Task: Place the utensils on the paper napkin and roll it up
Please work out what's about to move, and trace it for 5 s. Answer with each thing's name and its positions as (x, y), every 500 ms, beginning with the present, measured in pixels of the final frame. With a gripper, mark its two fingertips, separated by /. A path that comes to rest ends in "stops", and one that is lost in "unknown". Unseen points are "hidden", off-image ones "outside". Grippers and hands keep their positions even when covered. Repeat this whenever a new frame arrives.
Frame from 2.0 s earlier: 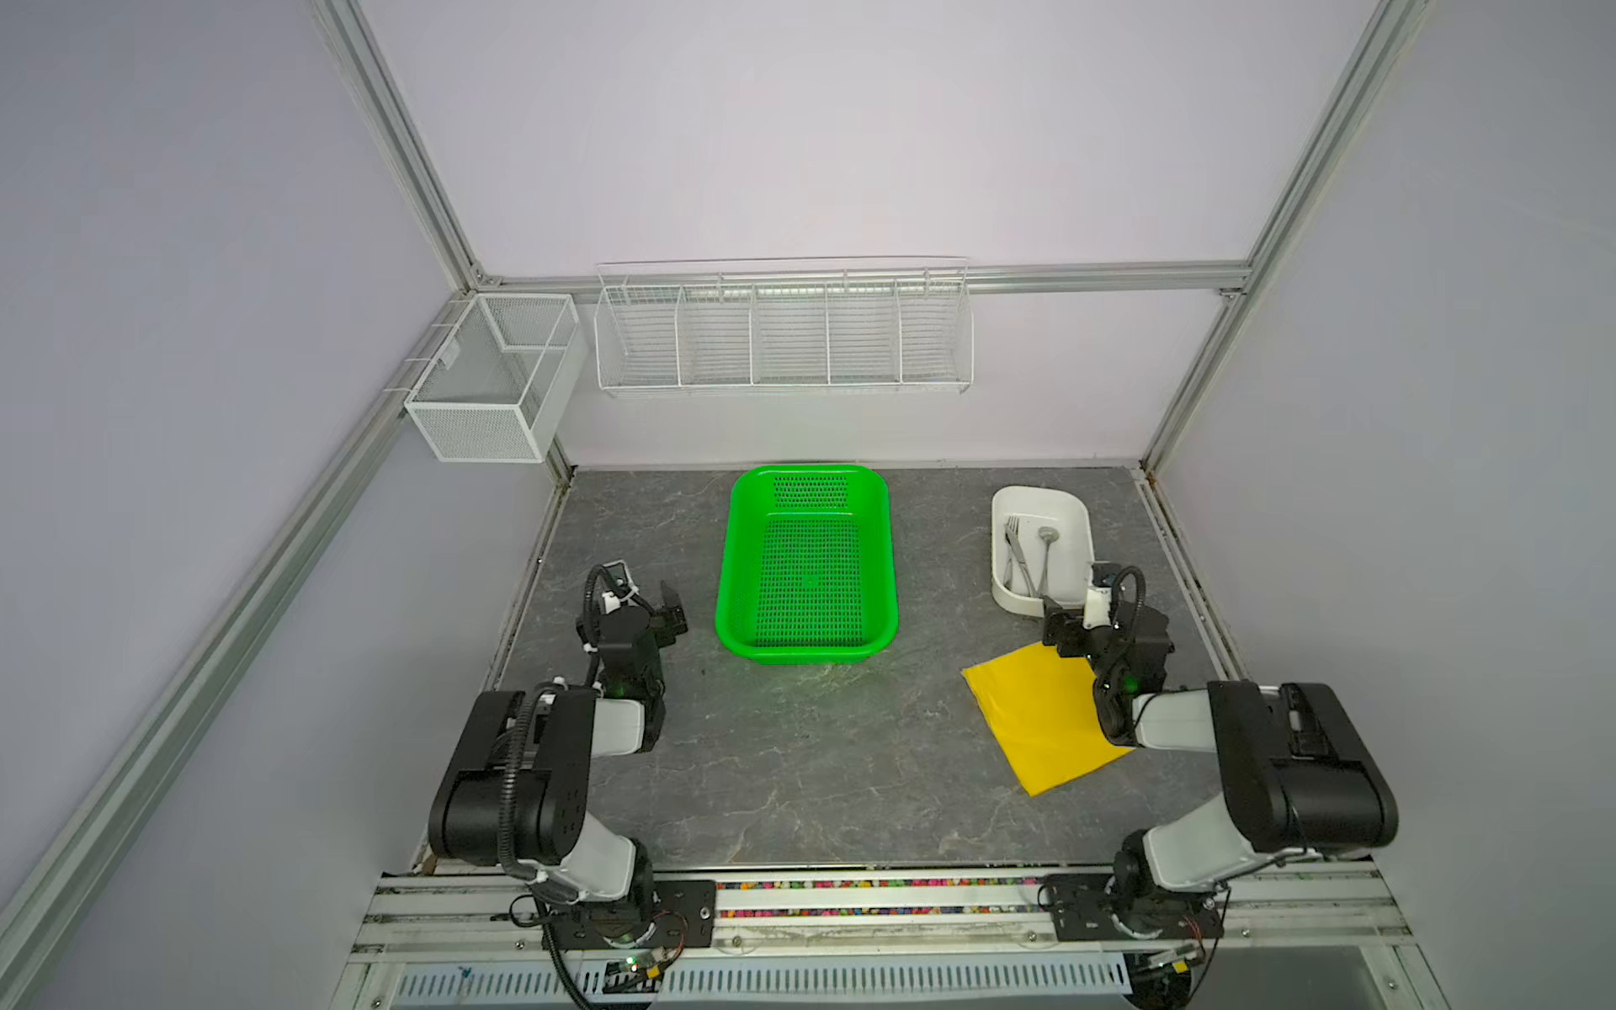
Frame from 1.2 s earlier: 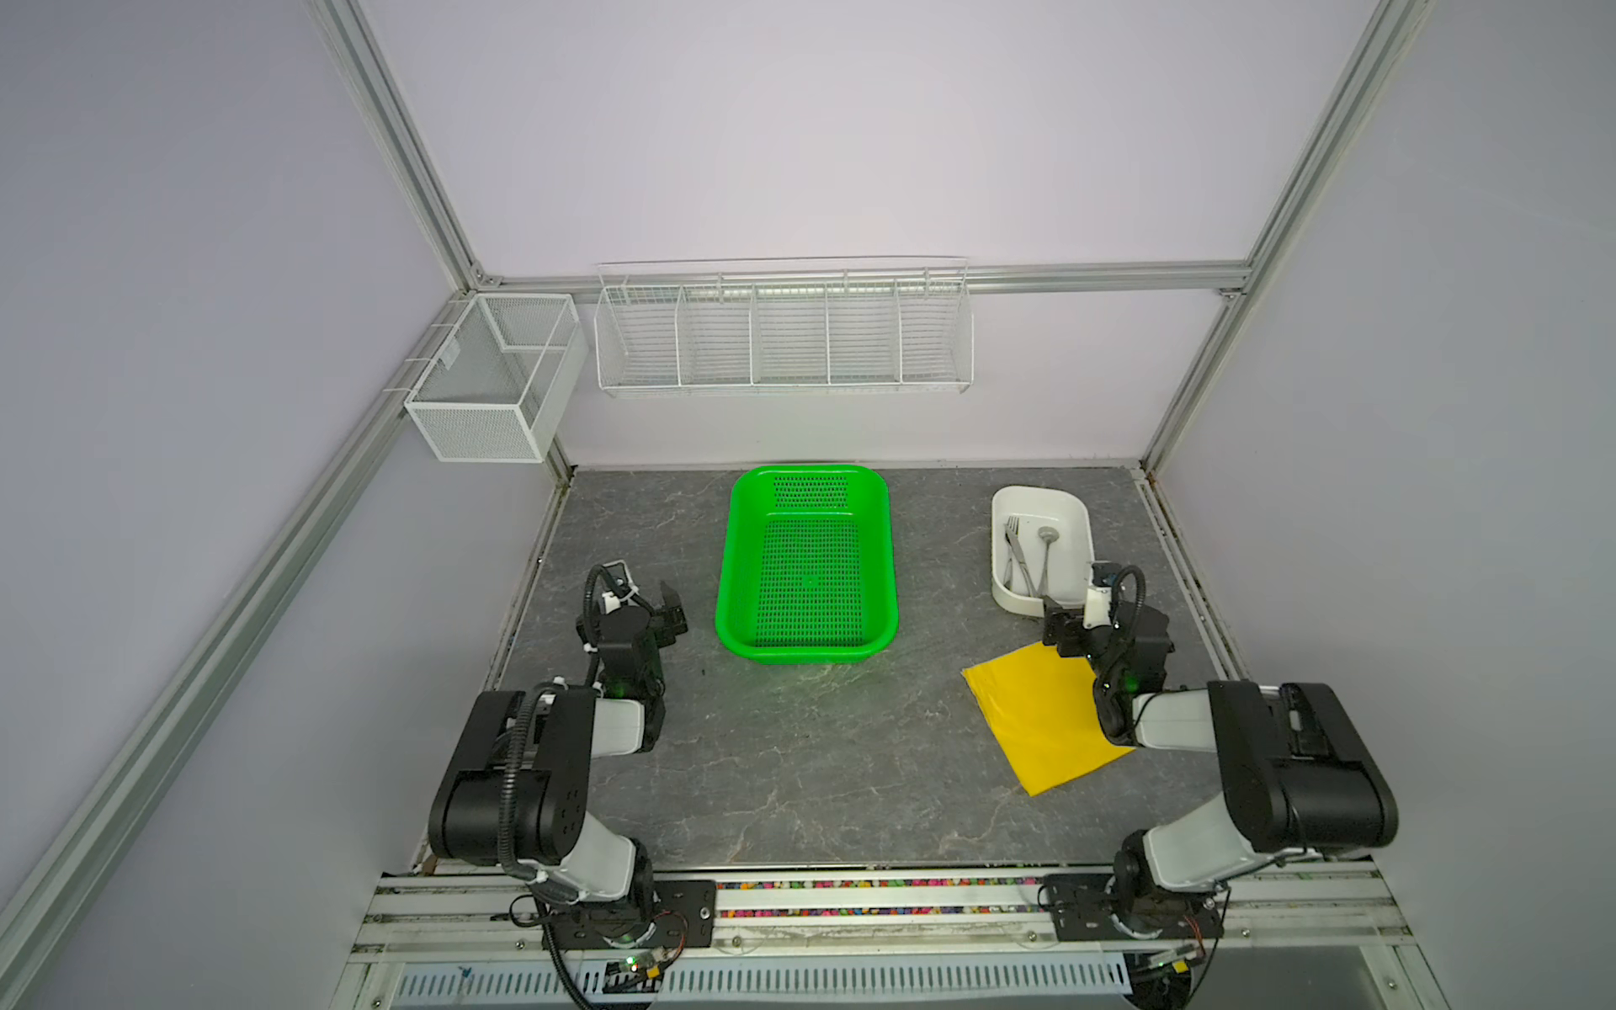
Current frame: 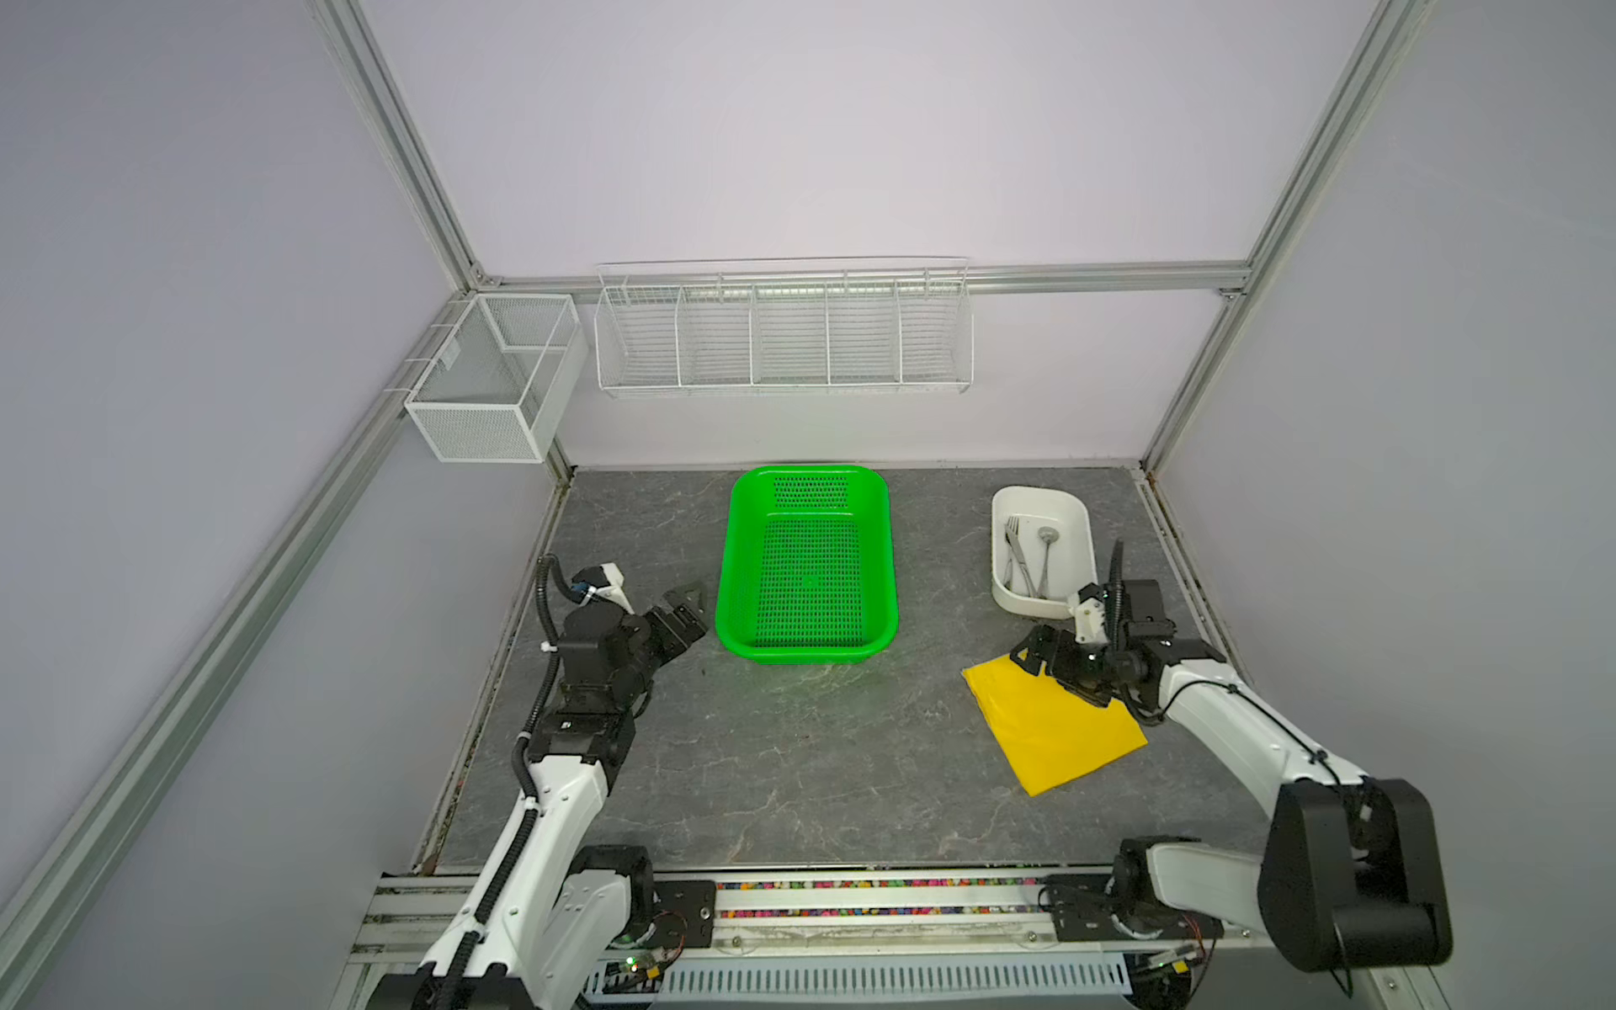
yellow paper napkin: (1053, 710) (1045, 707) (985, 694) (909, 704) (884, 717) (884, 717) (864, 710) stops
green plastic basket: (808, 561) (808, 561) (811, 555) (808, 535) (805, 533) (803, 533) (803, 533) (803, 533) (801, 518) stops
robot's left gripper: (655, 618)/(702, 587) (769, 660)/(813, 650) (795, 659)/(844, 645) (768, 624)/(816, 600) (753, 634)/(802, 617) (809, 692)/(850, 682) (814, 701)/(852, 690) (825, 676)/(862, 665) (824, 619)/(861, 604) (809, 629)/(846, 615) (798, 685)/(834, 669)
robot's right gripper: (1011, 656)/(1057, 678) (992, 686)/(1032, 701) (934, 687)/(974, 691) (858, 700)/(897, 699) (843, 695)/(881, 699) (892, 699)/(926, 709) (868, 700)/(901, 712) (877, 674)/(911, 688) (887, 670)/(923, 681) (867, 711)/(897, 719) (868, 697)/(903, 709)

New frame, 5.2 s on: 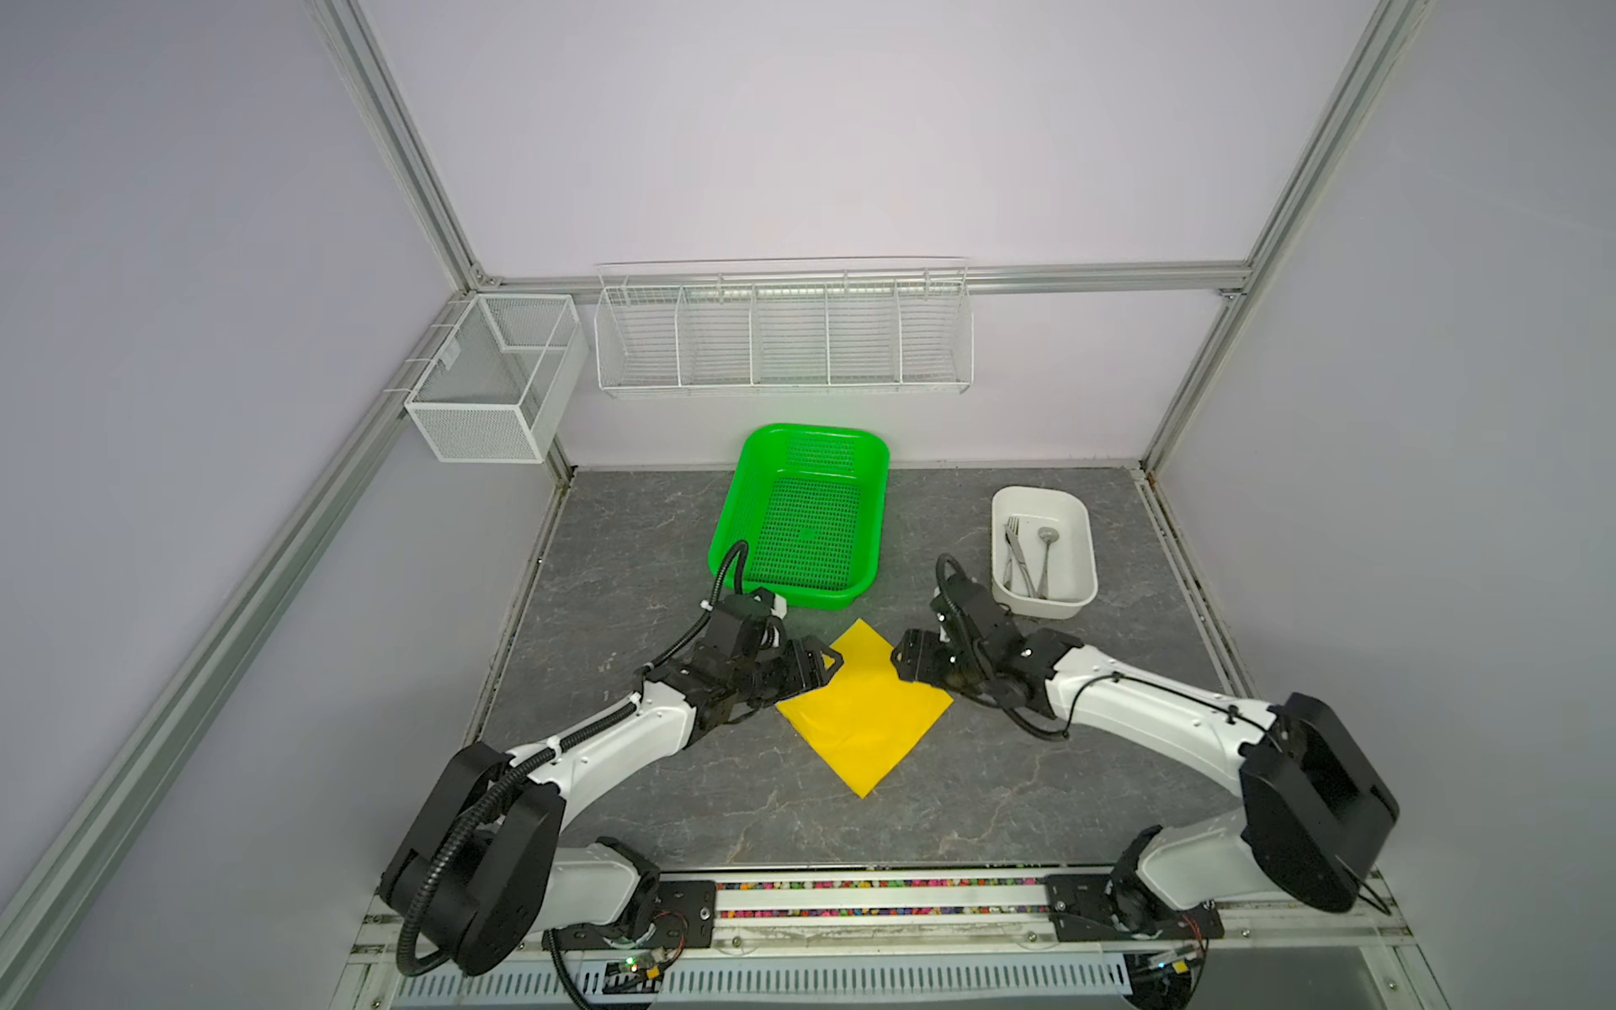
metal knife: (1023, 561) (1023, 561) (1023, 561) (1023, 561) (1025, 559) (1029, 554) (1030, 547) (1036, 533) (1022, 526) (949, 593) (895, 655)
robot's left gripper: (803, 675)/(841, 660) (822, 640)/(865, 631) (821, 636)/(869, 632) (819, 641)/(869, 636) (819, 644)/(869, 640) (817, 642)/(867, 638) (815, 638)/(865, 634) (812, 638)/(863, 634) (807, 632)/(858, 627) (807, 632)/(858, 626) (790, 652)/(840, 644)
robot's right gripper: (895, 654)/(935, 663) (1022, 550)/(1053, 557) (1022, 569)/(1044, 571) (1018, 571)/(1038, 570) (1023, 575)/(1033, 573) (1028, 569)/(1033, 568) (1032, 557)/(1034, 557) (1034, 538)/(1036, 539) (1023, 523)/(1025, 524) (947, 590)/(949, 590) (888, 663)/(889, 663)

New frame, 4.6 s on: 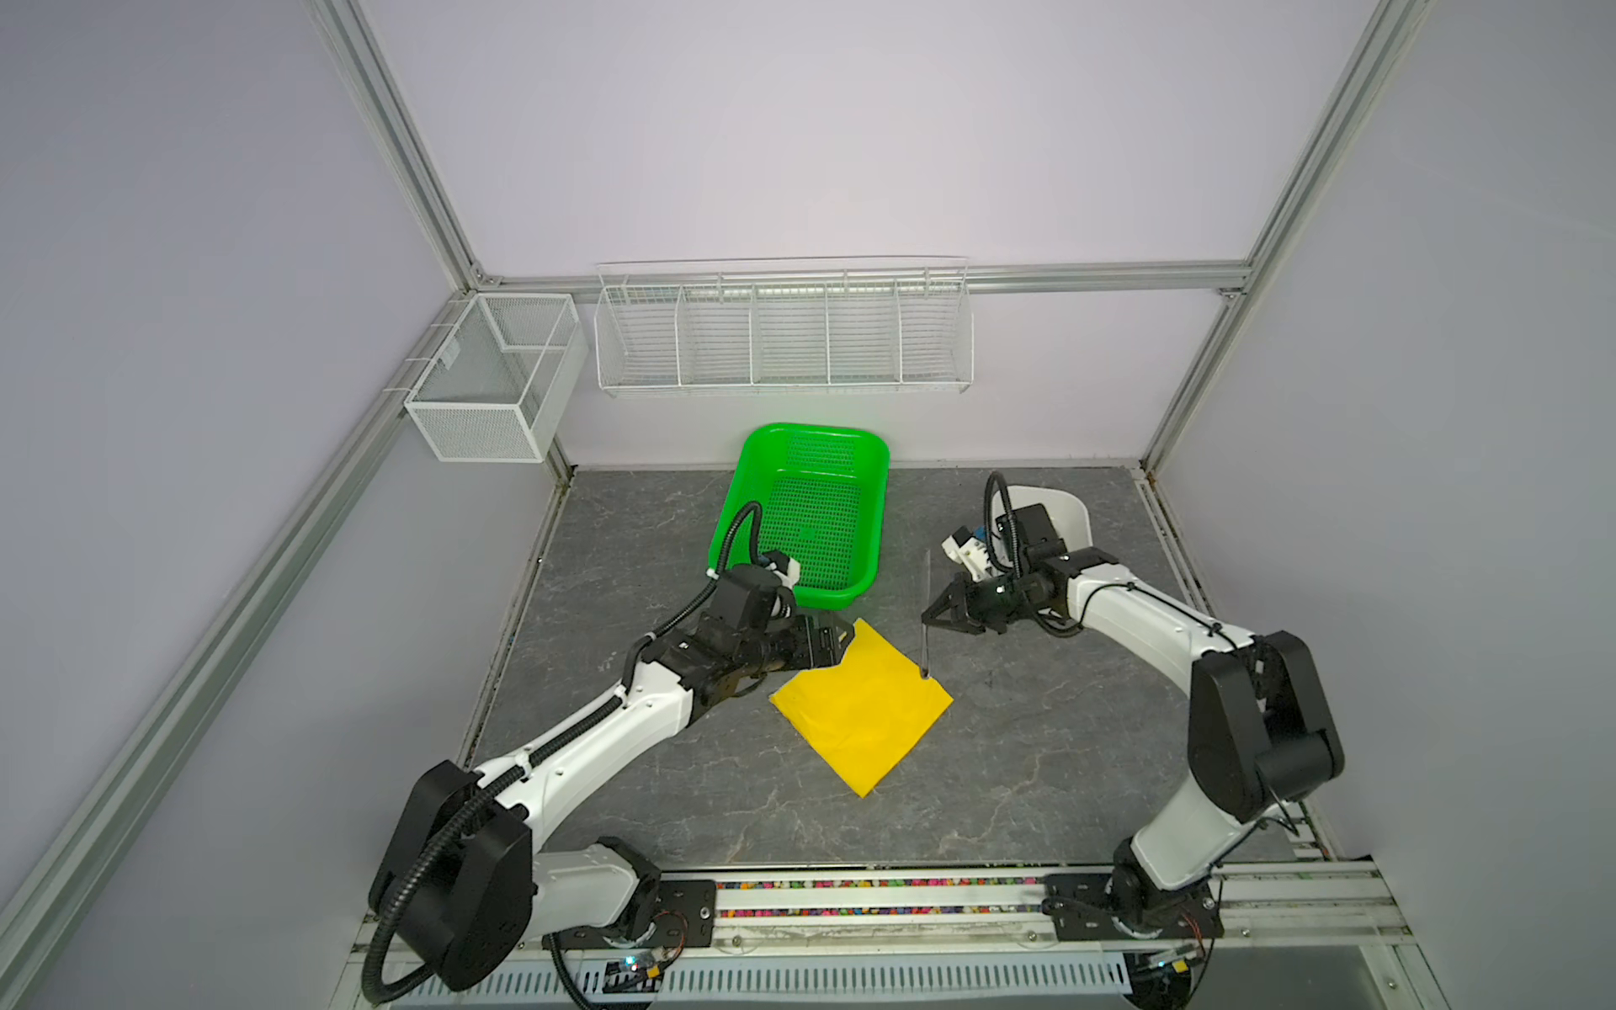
metal knife: (927, 616) (884, 669) (871, 679) stops
robot's left gripper: (800, 639)/(852, 633) (791, 651)/(838, 641) (803, 665)/(845, 655) (804, 676)/(845, 664) (805, 682)/(846, 670) (804, 684)/(845, 672) (804, 685)/(845, 672) (804, 685)/(844, 673) (804, 685)/(844, 673) (807, 697)/(840, 687) (806, 706)/(836, 698)
robot's right gripper: (924, 621)/(925, 621) (882, 670)/(884, 671) (870, 680)/(872, 681) (864, 682)/(867, 683) (862, 678)/(865, 679) (863, 679)/(871, 681) (868, 675)/(875, 676) (868, 661)/(881, 663) (861, 676)/(878, 675) stops

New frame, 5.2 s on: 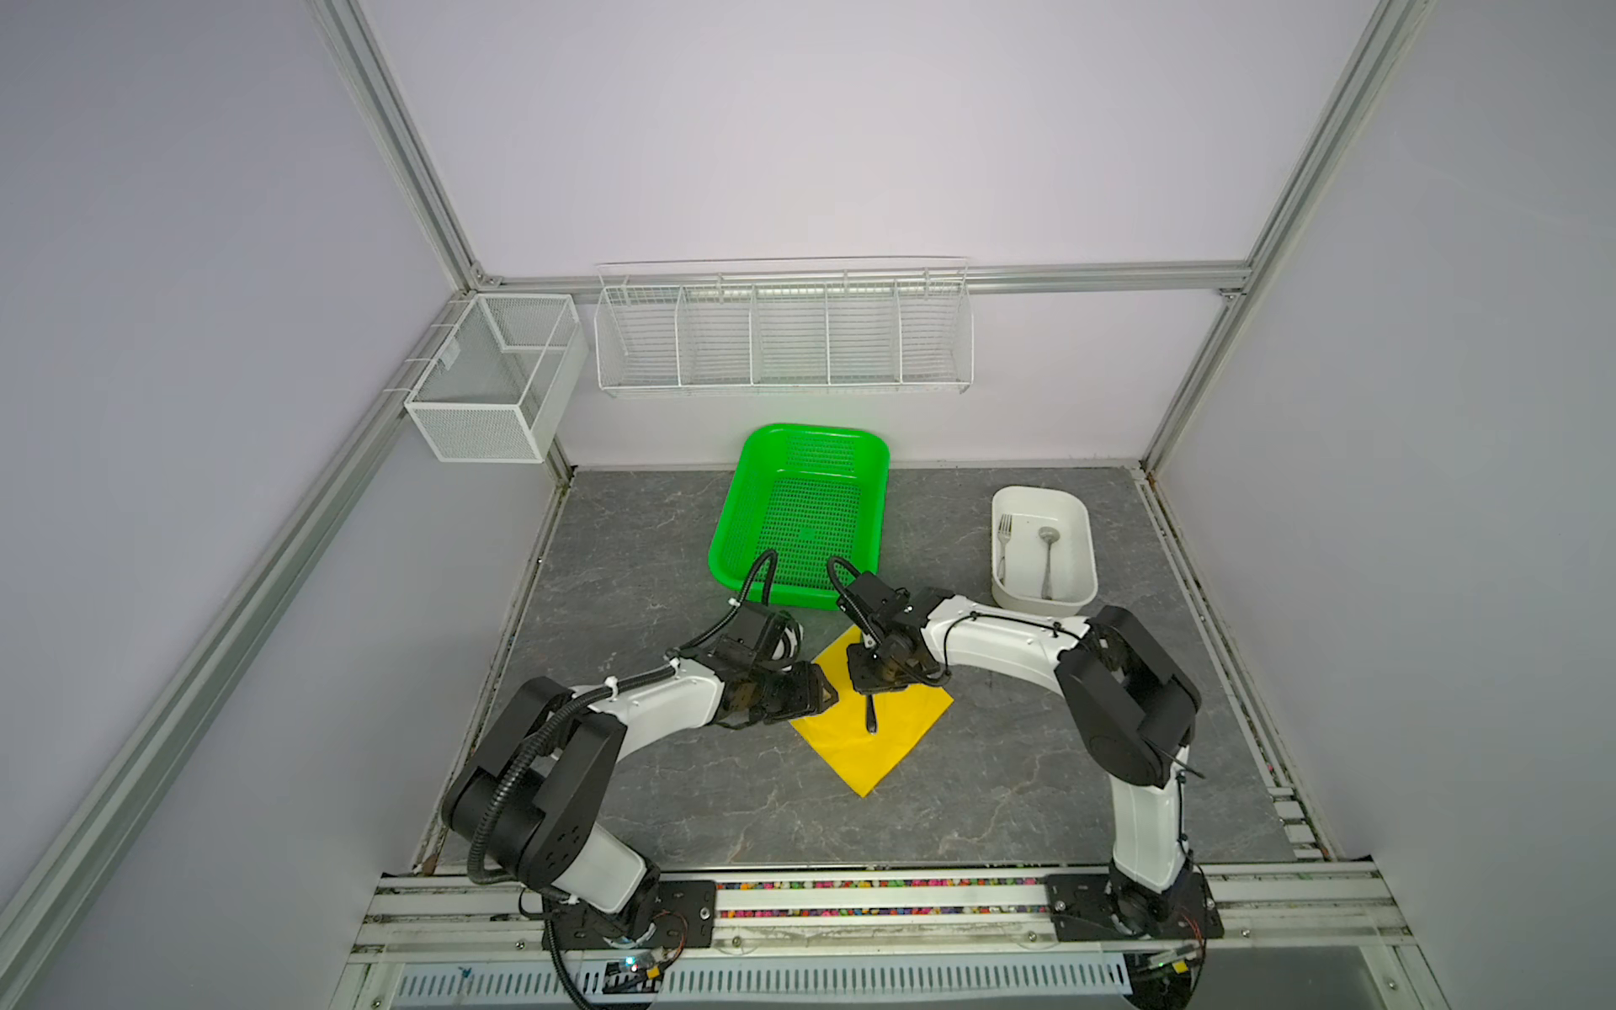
metal fork: (1005, 548) (1005, 548) (1005, 548) (1005, 548) (1006, 549) (1007, 550) (1012, 553) (1017, 553) (1027, 546) (1017, 555) (964, 605)
robot's left gripper: (806, 706)/(836, 699) (805, 707)/(835, 700) (803, 689)/(837, 681) (829, 647)/(876, 641) (850, 628)/(906, 626) (887, 631)/(943, 633) (891, 630)/(946, 633) (905, 628)/(958, 632) (899, 623)/(950, 629) (887, 621)/(941, 627) (855, 620)/(912, 622)
robot's right gripper: (864, 683)/(874, 681) (864, 681)/(874, 680) (920, 599)/(939, 599) (1032, 564)/(1051, 569) (1011, 547)/(1026, 550) (1000, 556)/(1015, 559) (1009, 560)/(1020, 560) (1012, 560)/(1017, 560) (1026, 538)/(1028, 538) (1033, 525)/(1035, 525) (958, 579)/(960, 579)

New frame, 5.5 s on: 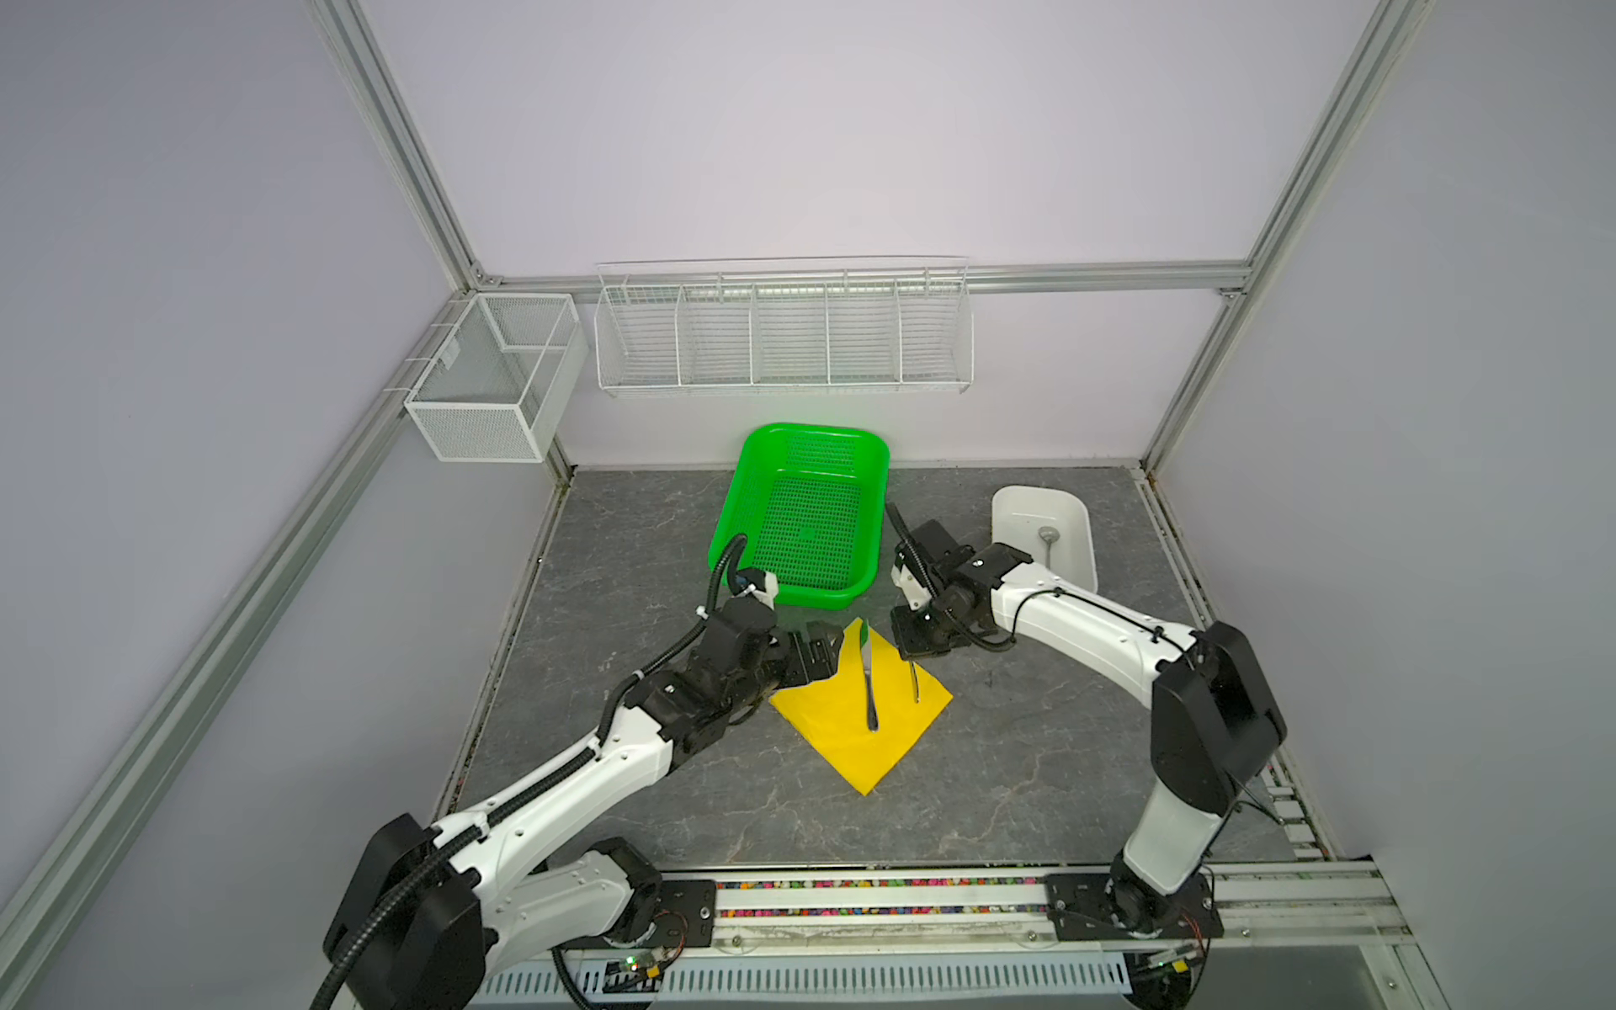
metal fork: (912, 654) (904, 682) (901, 684) (895, 686) (894, 687) (893, 686) (891, 683) (886, 677) stops
robot's left gripper: (781, 644)/(839, 633) (755, 635)/(815, 620) (748, 638)/(809, 622) (748, 641)/(810, 626) (752, 641)/(813, 625) (780, 650)/(839, 640) stops
robot's right gripper: (906, 649)/(908, 649) (901, 683)/(903, 682) (898, 682)/(902, 681) (887, 686)/(896, 683) (884, 682)/(898, 677) (887, 685)/(898, 683) (888, 683)/(892, 682) (879, 672)/(884, 672) stops

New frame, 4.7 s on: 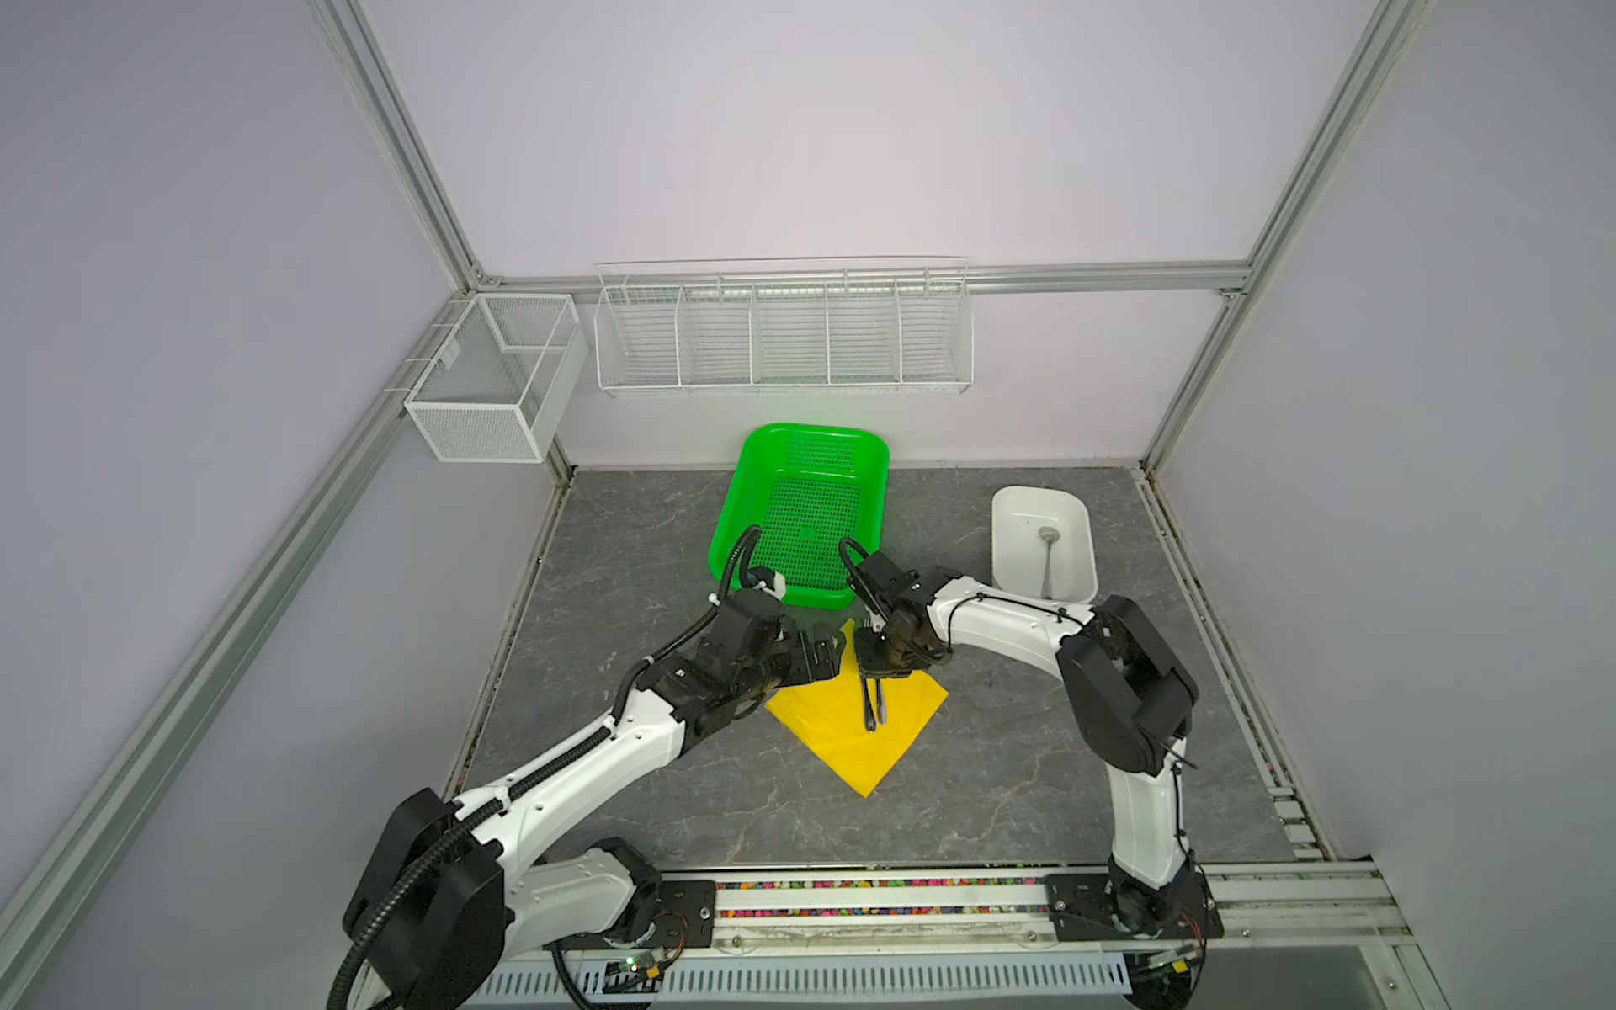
robot's left gripper: (783, 649)/(842, 639) (783, 647)/(842, 637) (784, 648)/(843, 639) (785, 648)/(844, 638) (788, 647)/(846, 637) (829, 631)/(886, 625) (917, 601)/(975, 605) (919, 604)/(976, 609) (923, 598)/(981, 603) (925, 592)/(982, 596) (907, 595)/(963, 597)
robot's right gripper: (872, 672)/(878, 671) (875, 677)/(882, 677) (874, 678)/(881, 677) (872, 678)/(880, 677) (882, 664)/(901, 662) (1004, 584)/(1028, 587) (1056, 556)/(1075, 560) (1044, 547)/(1060, 549) (1043, 550)/(1053, 551) (1047, 550)/(1049, 550) (1037, 513)/(1039, 514)

